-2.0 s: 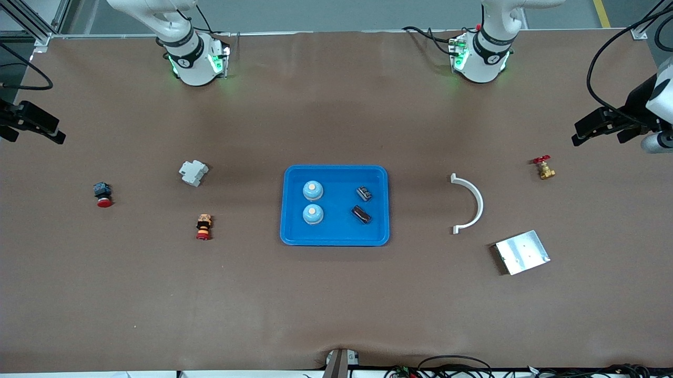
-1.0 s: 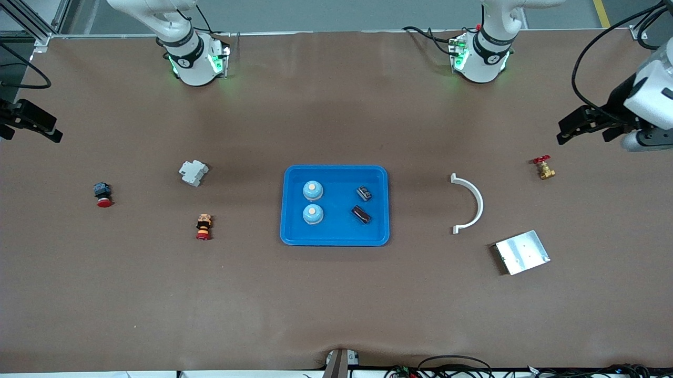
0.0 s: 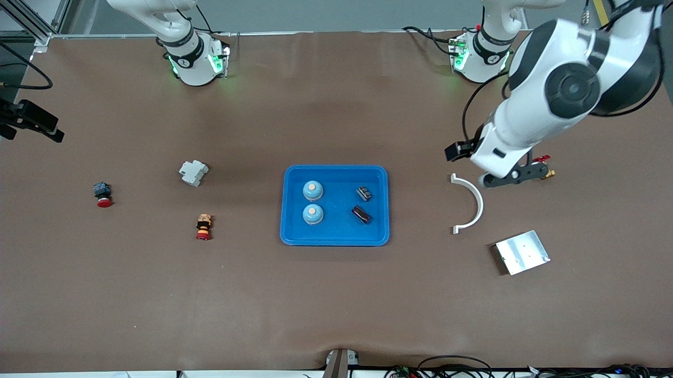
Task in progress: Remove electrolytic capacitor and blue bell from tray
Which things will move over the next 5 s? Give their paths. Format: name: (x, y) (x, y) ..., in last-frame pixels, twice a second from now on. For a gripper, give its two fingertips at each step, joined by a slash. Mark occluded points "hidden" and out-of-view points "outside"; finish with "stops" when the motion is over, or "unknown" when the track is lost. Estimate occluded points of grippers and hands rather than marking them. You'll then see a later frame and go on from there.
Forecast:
robot's left gripper: (453, 158)/(488, 151) (409, 194)/(440, 182) (371, 213)/(396, 197) (361, 231)/(384, 215) (354, 238)/(374, 219) (351, 233)/(370, 215) (356, 227)/(375, 209) (354, 224)/(374, 207) (352, 222)/(372, 205) (354, 219)/(366, 209) (356, 219)/(362, 213)
robot's right gripper: (17, 136)/(61, 138) (20, 136)/(64, 139) (56, 138)/(95, 142) (129, 143)/(163, 151) (199, 145)/(227, 157) (254, 162)/(279, 175) (279, 174)/(302, 188) (293, 180)/(315, 194) (298, 183)/(319, 198) (305, 187)/(320, 196) (305, 187)/(321, 196)

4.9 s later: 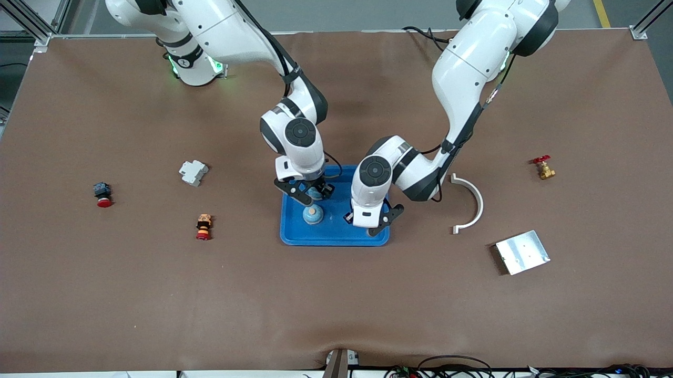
blue bell: (314, 192) (296, 191) (242, 183) (188, 175) (146, 165) (138, 158) (128, 158) (125, 158) (127, 160) stops
dark brown electrolytic capacitor: (354, 219) (354, 220) (393, 220) (426, 218) (434, 210) (437, 203) (441, 204) (440, 204) hidden hidden hidden
robot's left gripper: (356, 218)/(363, 212) (357, 221)/(364, 216) (399, 225)/(408, 220) (437, 224)/(447, 222) (438, 217)/(447, 217) (441, 210)/(450, 211) (443, 210)/(452, 212) (441, 210)/(450, 212) (442, 210)/(454, 213) (437, 209)/(464, 214) (425, 217)/(453, 216)
robot's right gripper: (308, 187)/(323, 196) (278, 190)/(296, 197) (222, 185)/(242, 188) (178, 177)/(198, 177) (130, 167)/(150, 164) (129, 162)/(148, 157) (113, 161)/(132, 156) (114, 161)/(131, 156) (115, 163)/(132, 159) stops

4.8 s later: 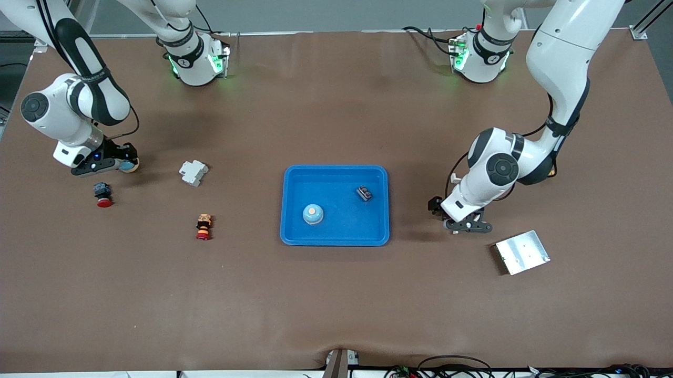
black electrolytic capacitor: (364, 193) (364, 193) (364, 193) (364, 193) (364, 193) (364, 193) hidden (357, 195) (356, 197) (362, 202) (394, 206)
robot's left gripper: (434, 212)/(461, 214) (407, 219)/(433, 213) (370, 211)/(393, 197) (358, 206)/(379, 190) (358, 205)/(378, 188) (357, 201)/(377, 185) (353, 198)/(373, 182) (354, 198)/(371, 185) (357, 198)/(364, 192) (364, 201)/(371, 195) (401, 206)/(411, 202)
robot's right gripper: (118, 167)/(135, 162) (120, 168)/(137, 163) (121, 168)/(138, 163) (118, 168)/(143, 162) (120, 172)/(145, 165) (108, 172)/(135, 170) (123, 182)/(150, 183) (136, 186)/(163, 188) (184, 180)/(210, 186) (226, 175)/(250, 186) (268, 182)/(291, 196)

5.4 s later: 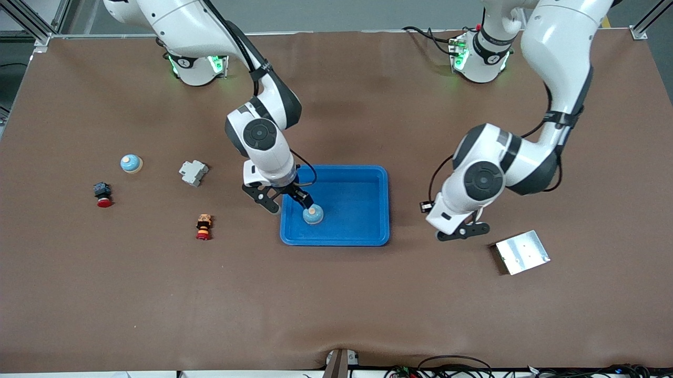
blue bell: (312, 214) (312, 214) (312, 214) (312, 214) (313, 214) (313, 215) (304, 218) (264, 222) (223, 220) (197, 218) (171, 216)
black electrolytic capacitor: (426, 208) (466, 206) (490, 206) (491, 205) (493, 204) (495, 206) (494, 207) (494, 207) (495, 208) (498, 210) (500, 212)
robot's left gripper: (433, 209)/(444, 207) (469, 208)/(480, 207) (490, 209)/(501, 210) (492, 210)/(502, 211) (494, 209)/(504, 210) (496, 210)/(506, 211) (494, 211)/(504, 212) (492, 211)/(505, 212) (487, 209)/(513, 213) (488, 210)/(516, 214) (502, 207)/(533, 211)
robot's right gripper: (284, 190)/(305, 206) (294, 196)/(315, 212) (297, 200)/(318, 216) (299, 202)/(320, 218) (303, 205)/(320, 218) (307, 207)/(321, 217) (299, 208)/(315, 218) (252, 214)/(271, 222) (202, 216)/(222, 218) (172, 218)/(191, 217) (154, 214)/(173, 212)

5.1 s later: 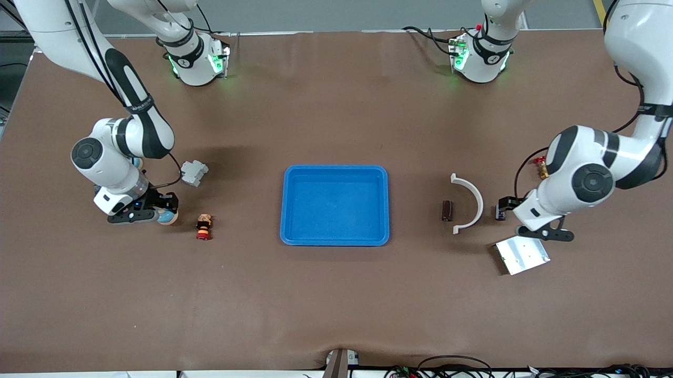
blue bell: (166, 215) (162, 207) (157, 201) stops
robot's left gripper: (506, 208)/(538, 211) (529, 215)/(564, 215) (547, 214)/(584, 212) (556, 211)/(594, 208) (552, 211)/(591, 209) (555, 211)/(593, 209) (560, 214)/(596, 210) (549, 216)/(585, 212) (546, 214)/(584, 209) (549, 214)/(587, 207) (553, 214)/(591, 207)
robot's right gripper: (155, 213)/(174, 211) (152, 206)/(170, 204) (145, 199)/(163, 197) (146, 199)/(164, 197) (146, 201)/(163, 198) (148, 201)/(165, 198) (146, 202)/(166, 198) (141, 202)/(167, 198) (130, 201)/(157, 196) (103, 190)/(134, 187) (76, 188)/(112, 186)

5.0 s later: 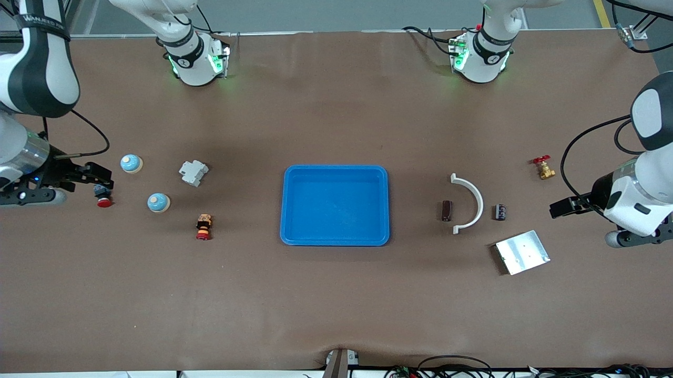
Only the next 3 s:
robot's left gripper: (553, 214)/(591, 207) (563, 210)/(600, 203) (558, 200)/(596, 194) (551, 192)/(591, 187) (559, 184)/(599, 182) (569, 181)/(613, 179) (564, 174)/(608, 173)
robot's right gripper: (76, 188)/(111, 186) (54, 178)/(94, 174) (46, 164)/(86, 163) (38, 156)/(80, 156) (31, 150)/(74, 151) stops

